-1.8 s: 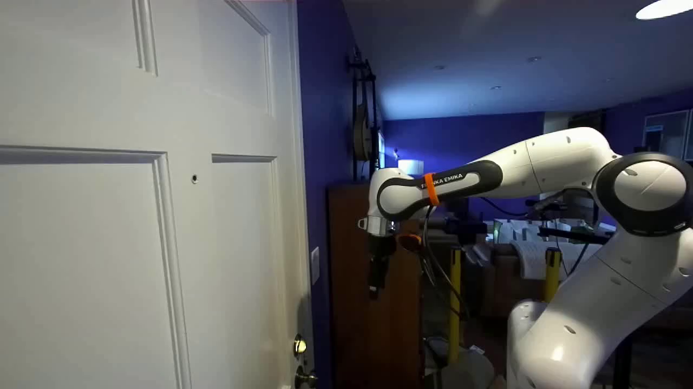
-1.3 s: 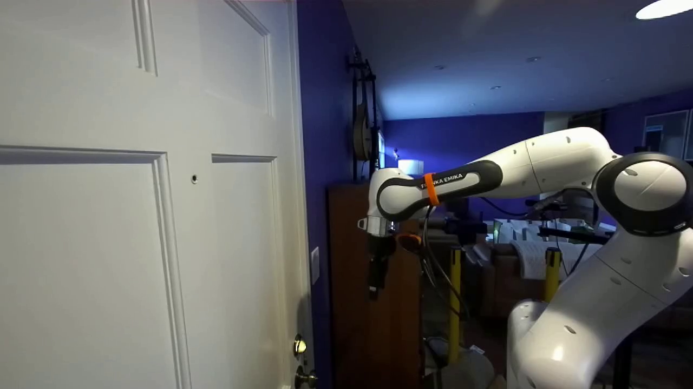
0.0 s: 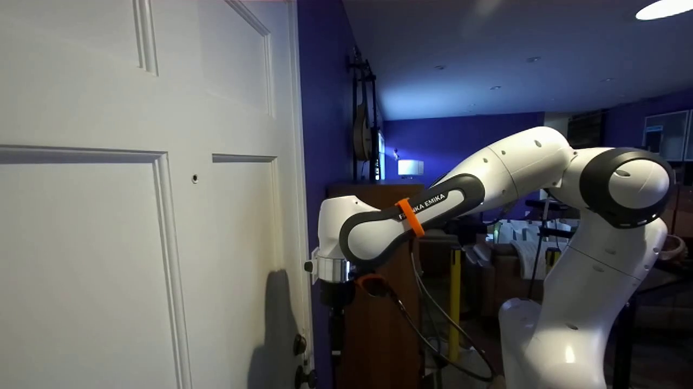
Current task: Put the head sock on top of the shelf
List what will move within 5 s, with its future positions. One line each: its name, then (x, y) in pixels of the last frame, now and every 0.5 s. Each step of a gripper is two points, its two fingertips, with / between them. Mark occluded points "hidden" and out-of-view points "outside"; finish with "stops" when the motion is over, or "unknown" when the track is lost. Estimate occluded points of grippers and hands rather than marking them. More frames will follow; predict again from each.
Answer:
black head sock: hidden hidden hidden hidden hidden hidden hidden (273, 387) (288, 376) (310, 361) (315, 349)
gripper: (335, 341)/(335, 363) (310, 359)/(306, 381) outside outside outside outside outside outside (282, 364)/(282, 366) (309, 324)/(308, 325) (310, 322)/(309, 323)

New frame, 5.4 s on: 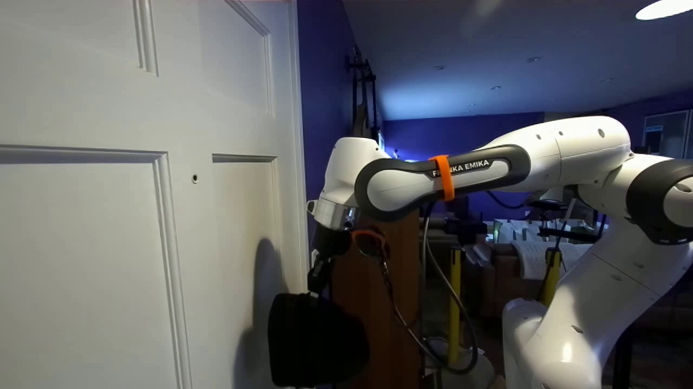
black head sock: (316, 340) (338, 282) (340, 279) (348, 257) (364, 209) (381, 190) (380, 183) (378, 176) (380, 163) (382, 159) (386, 169)
gripper: (314, 304)/(313, 305) (338, 253)/(337, 254) (337, 255)/(336, 256) (345, 238)/(344, 238) (366, 188)/(365, 188) (379, 174)/(378, 174) (378, 173)/(377, 173) (377, 160)/(376, 160) (380, 141)/(379, 141) (382, 136)/(381, 135) (388, 152)/(387, 151)

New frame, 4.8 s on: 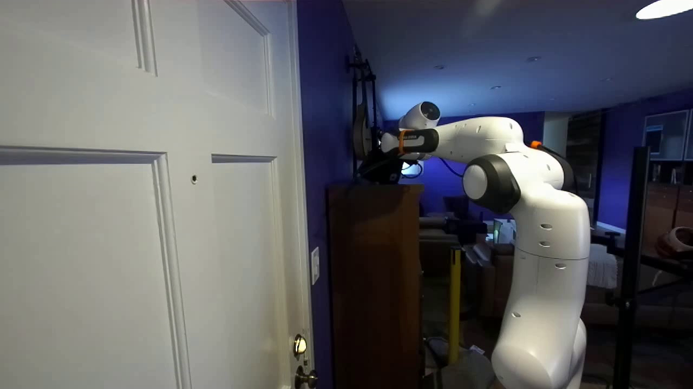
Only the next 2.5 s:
gripper: (384, 146)/(383, 146) (392, 156)/(387, 153) (400, 163)/(384, 157) (406, 168)/(386, 162) (400, 163)/(379, 157) (393, 152)/(371, 149)

